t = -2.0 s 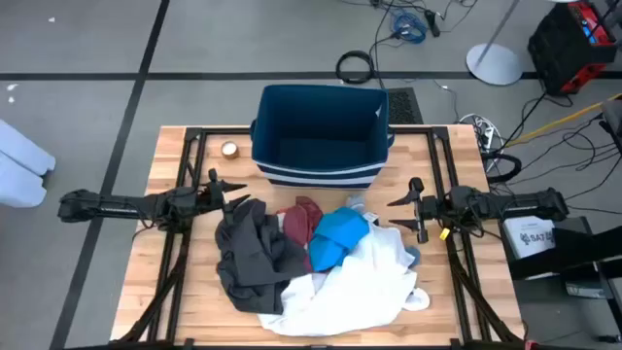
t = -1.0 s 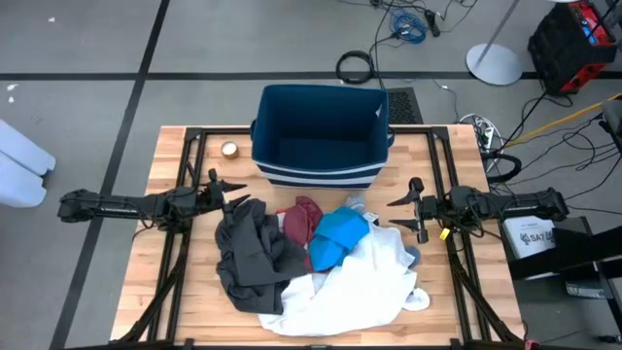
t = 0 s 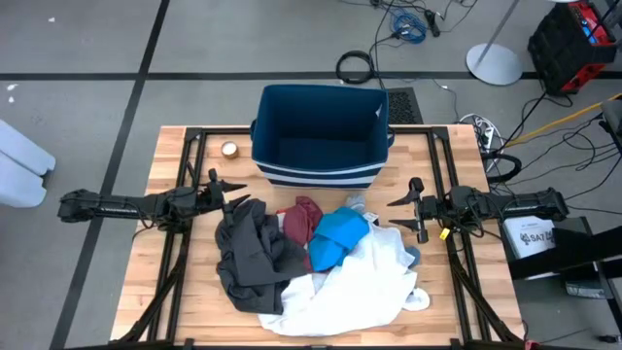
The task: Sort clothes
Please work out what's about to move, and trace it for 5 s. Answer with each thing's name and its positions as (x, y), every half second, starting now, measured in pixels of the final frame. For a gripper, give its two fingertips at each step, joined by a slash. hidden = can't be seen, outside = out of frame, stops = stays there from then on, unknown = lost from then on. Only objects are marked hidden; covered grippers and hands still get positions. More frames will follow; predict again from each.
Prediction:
robot's left gripper: (248, 187)/(251, 196) (248, 187)/(251, 196) (248, 187)/(251, 196) (248, 187)/(251, 196) (248, 187)/(251, 196) (248, 187)/(251, 196) (248, 187)/(251, 196) (248, 188)/(252, 197) (249, 184)/(251, 191) (241, 173)/(242, 182) (265, 189)/(266, 200)
robot's right gripper: (388, 220)/(386, 206) (388, 220)/(386, 206) (388, 220)/(386, 206) (388, 220)/(386, 206) (388, 220)/(386, 206) (388, 220)/(386, 206) (388, 220)/(386, 206) (402, 198)/(401, 183) (392, 185)/(393, 175) (379, 185)/(381, 173) (362, 216)/(360, 203)

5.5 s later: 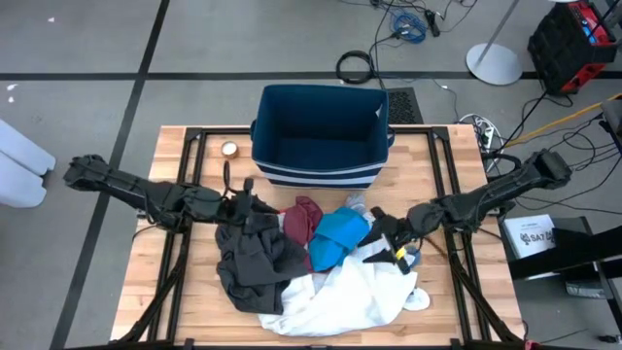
white shirt: (348, 290) (348, 290) (348, 290) (348, 290) (341, 291) (343, 262) (348, 244) (355, 239) (357, 233) stops
dark gray garment: (257, 257) (257, 257) (257, 257) (257, 257) (257, 257) (259, 254) (263, 253) (268, 255) stops
bright blue cloth: (336, 237) (336, 237) (336, 237) (336, 237) (336, 237) (339, 231) (343, 227) stops
robot's left gripper: (281, 213)/(280, 226) (280, 216)/(279, 229) (280, 218)/(279, 230) (279, 219)/(278, 231) (279, 219)/(277, 231) (279, 218)/(278, 230) (279, 239)/(273, 251) (302, 255)/(297, 266) (307, 270)/(302, 282) (313, 270)/(308, 282) (321, 275)/(320, 276)
robot's right gripper: (361, 261)/(356, 247) (357, 276)/(353, 261) (360, 270)/(358, 255) (365, 268)/(364, 258) (359, 265)/(359, 265) (379, 242)/(379, 242) (397, 209)/(397, 209) (388, 201)/(388, 201) (385, 190)/(385, 190) stops

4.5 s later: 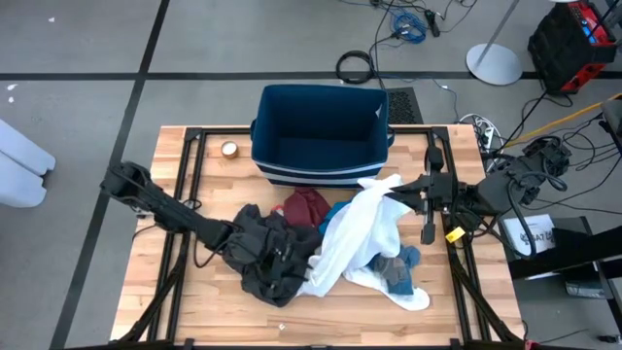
white shirt: (357, 233) (357, 233) (364, 215) (385, 216) (407, 216) (428, 217) (399, 229) (384, 241) (368, 252) (364, 255) (363, 255)
dark gray garment: (269, 255) (269, 255) (267, 248) (273, 242) (279, 236) (285, 230) stops
bright blue cloth: (347, 227) (347, 227) (362, 234) (366, 230) (370, 227) (374, 223) (374, 223) hidden hidden hidden hidden
maroon cloth: (306, 213) (306, 213) (306, 213) (317, 214) (327, 214) (337, 215) (340, 216) stops
robot's left gripper: (313, 270)/(308, 282) (321, 275)/(320, 276) (309, 244)/(309, 244) (300, 237)/(299, 239) (333, 252)/(331, 264) (343, 255)/(342, 270) (347, 254)/(347, 259) (325, 264)/(325, 264) (328, 258)/(327, 258) (337, 271)/(337, 271) (336, 270)/(336, 270)
robot's right gripper: (385, 190)/(385, 190) (385, 190)/(385, 190) (414, 170)/(414, 170) (556, 123)/(556, 123) (509, 130)/(509, 130) (486, 129)/(486, 129) (432, 160)/(432, 160) (406, 178)/(406, 178) (364, 237)/(364, 237) (350, 257)/(350, 257) (341, 276)/(342, 260)

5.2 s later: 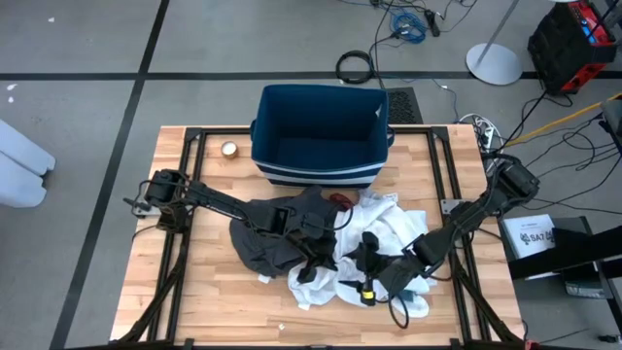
white shirt: (363, 255) (363, 255) (361, 251) (357, 245) (352, 237) (363, 192) (373, 129) (373, 102) (367, 89) (344, 99) (321, 108)
maroon cloth: (343, 219) (343, 219) (344, 221) (346, 224) (348, 227) stops
robot's left gripper: (337, 269)/(337, 269) (341, 266)/(341, 266) (333, 259)/(330, 268) (312, 225)/(309, 236) (293, 210)/(292, 221) (297, 214)/(297, 224) (307, 212)/(308, 221) (316, 225)/(317, 234) stops
robot's right gripper: (339, 280)/(341, 258) (337, 274)/(340, 252) (340, 263)/(340, 262) (343, 256)/(343, 255) (354, 217)/(354, 217) (382, 149)/(382, 149) (423, 60)/(423, 60) outside outside outside (300, 24)/(300, 24)

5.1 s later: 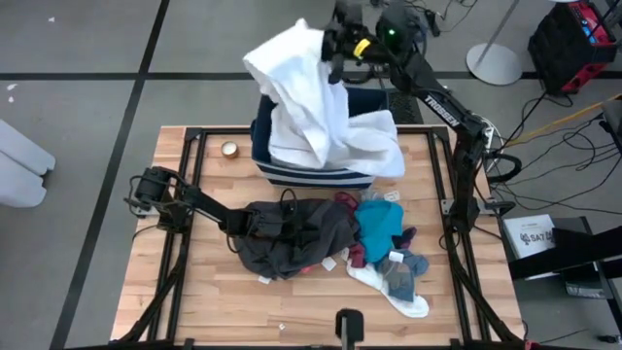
white shirt: (317, 110) (332, 130) (343, 146) (340, 143) (338, 143) (336, 144) (335, 144) (334, 144) (331, 144) (331, 144) (325, 144)
robot's right gripper: (299, 36)/(299, 35) (324, 91)/(324, 91) (334, 121)/(335, 119) (343, 116)/(348, 103) (366, 140)/(370, 127) (386, 171)/(391, 157) (389, 160)/(390, 158) (384, 138)/(384, 138) (369, 130)/(369, 129) (380, 157)/(385, 141) (369, 147)/(370, 142)

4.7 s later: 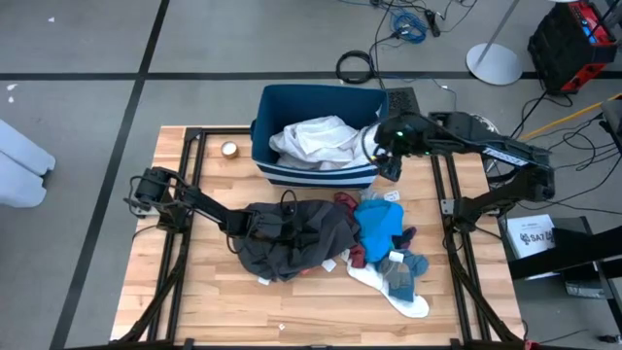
white sock: (388, 293) (388, 293) (388, 293) (388, 293) (388, 293) (388, 293) (388, 293) (387, 293) (386, 296) (384, 296) (364, 286)
robot's left gripper: (317, 233)/(318, 242) (317, 233)/(318, 242) (317, 233)/(318, 241) (317, 233)/(318, 242) (315, 226)/(315, 237) (345, 263)/(341, 274) (369, 286)/(363, 295) (368, 275)/(363, 283) (360, 266)/(356, 274) (358, 268)/(358, 268) (350, 267)/(350, 268)
robot's right gripper: (375, 156)/(382, 138) (358, 131)/(358, 130) (317, 111)/(317, 111) (316, 128)/(317, 127) (326, 125)/(331, 112) (337, 121)/(341, 105) (343, 127)/(348, 112) (347, 130)/(352, 116) (347, 127)/(352, 112) (349, 125)/(354, 110) (374, 105)/(381, 89)

